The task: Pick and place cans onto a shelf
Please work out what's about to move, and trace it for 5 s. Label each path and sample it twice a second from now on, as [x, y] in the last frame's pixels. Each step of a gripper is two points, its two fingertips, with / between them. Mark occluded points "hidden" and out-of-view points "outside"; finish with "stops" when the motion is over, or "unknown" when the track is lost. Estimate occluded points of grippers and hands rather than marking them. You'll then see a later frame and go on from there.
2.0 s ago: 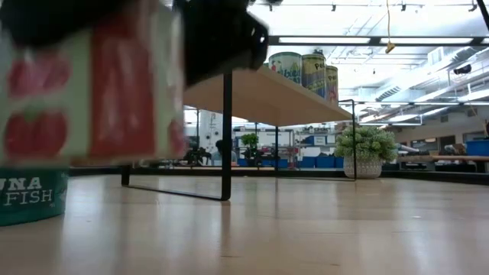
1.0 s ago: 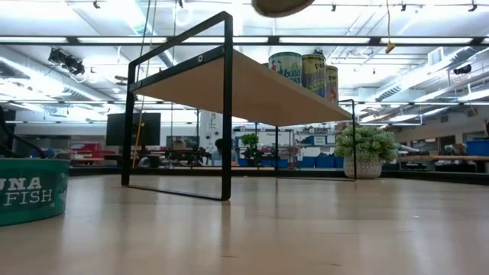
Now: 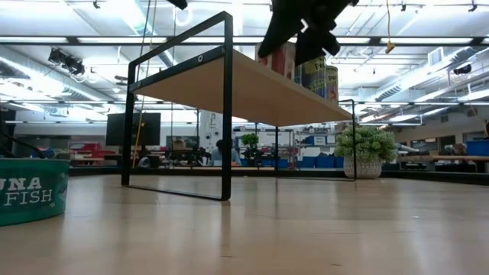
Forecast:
red strawberry can: [275, 61] [276, 73] [274, 73] [272, 71] stops
robot's left gripper: [185, 16]/[174, 2] [193, 26]/[185, 17] [195, 28]/[186, 19] [197, 29]/[187, 15] [204, 31]/[198, 22] [231, 39]/[232, 33] [249, 72]/[252, 67] [246, 79]/[248, 74] [239, 98]/[244, 97] [253, 90]/[258, 87] [251, 87]/[257, 85]
robot's right gripper: [259, 57]/[278, 71] [260, 70]/[280, 81] [258, 69]/[281, 83] [259, 61]/[282, 78] [268, 44]/[290, 64] [303, 22]/[317, 44] [331, 38]/[344, 50] [328, 41]/[341, 52] [326, 43]/[340, 53] [329, 46]/[343, 56] [331, 48]/[346, 58]

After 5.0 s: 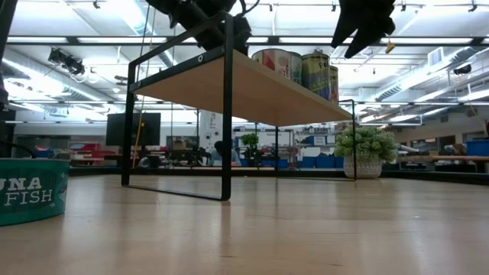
robot's left gripper: [251, 86]/[256, 84] [241, 57]/[243, 51] [227, 51]/[224, 41] [205, 7]/outside outside outside outside outside outside outside outside
robot's right gripper: [332, 48]/[346, 58] [329, 32]/[340, 50] [308, 25]/[319, 48] [300, 8]/[314, 39] outside/[313, 30] outside/[318, 18] outside/[320, 9] outside/[321, 5] outside/[318, 1] outside outside

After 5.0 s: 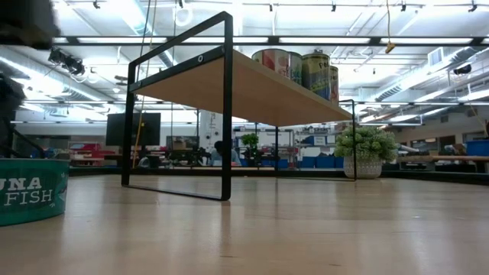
green tuna fish can: [17, 192] [32, 192] [29, 170] [21, 82] [53, 1] [150, 0] [194, 29] [204, 52] hidden [176, 143] [176, 172]
robot's left gripper: outside [85, 194]/[41, 207] [83, 197]/[49, 207] [77, 113]/[37, 78] outside outside [213, 37]/[215, 16] [217, 60]/[221, 45] [229, 71]/[232, 58] [191, 66]/[191, 59] [153, 119]/[150, 114]
robot's right gripper: outside outside outside outside outside outside/[315, 14] outside/[318, 28] outside/[331, 24] outside/[337, 16] stops

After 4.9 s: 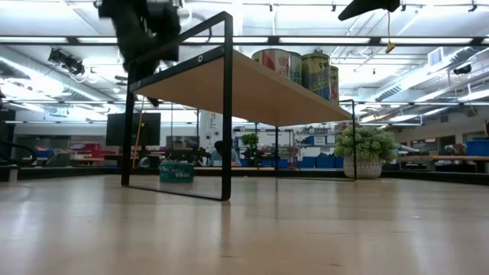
green tuna fish can: [176, 172] [176, 172] [176, 172] [176, 172] [165, 172] [152, 172] [144, 172] [144, 172] [144, 172] [160, 85] [185, 59]
robot's left gripper: [157, 108]/[155, 103] [163, 140]/[160, 134] [170, 148]/[164, 145] [175, 165]/[170, 162] [162, 170]/[158, 169] [155, 147]/[154, 146] [149, 154]/[145, 152] [145, 177]/[143, 179] [142, 180]/[142, 182] [176, 118]/[179, 108] [194, 76]/[194, 52]
robot's right gripper: outside/[339, 19] outside/[339, 19] outside/[339, 21] outside/[335, 21] outside/[334, 20] outside/[334, 20] outside/[333, 15] outside/[333, 15] outside/[333, 15] outside/[328, 12] outside/[323, 6]

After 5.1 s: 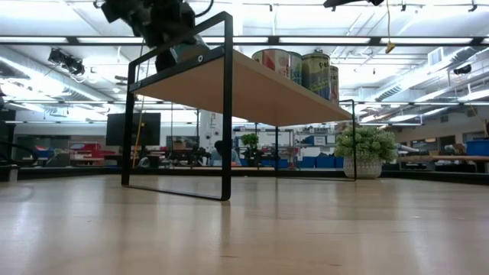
green tuna fish can: [190, 57] [189, 62] [187, 67] hidden hidden hidden [213, 34] [225, 3] hidden hidden [219, 1]
robot's left gripper: [195, 75]/[193, 49] [191, 87]/[194, 65] [195, 95]/[196, 78] [217, 97]/[222, 86] [226, 98]/[232, 86] [220, 99]/[223, 85] [216, 52]/[217, 31] [234, 15]/outside outside outside [232, 7]/outside
robot's right gripper: outside/[324, 6] outside/[324, 6] outside/[324, 7] outside/[323, 6] outside/[323, 3] outside outside outside outside outside outside

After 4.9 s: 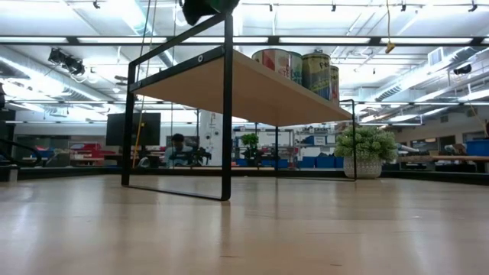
robot's left gripper: [231, 15]/outside [228, 6]/outside [232, 3]/outside outside [229, 12]/outside [225, 4]/outside outside outside outside outside outside

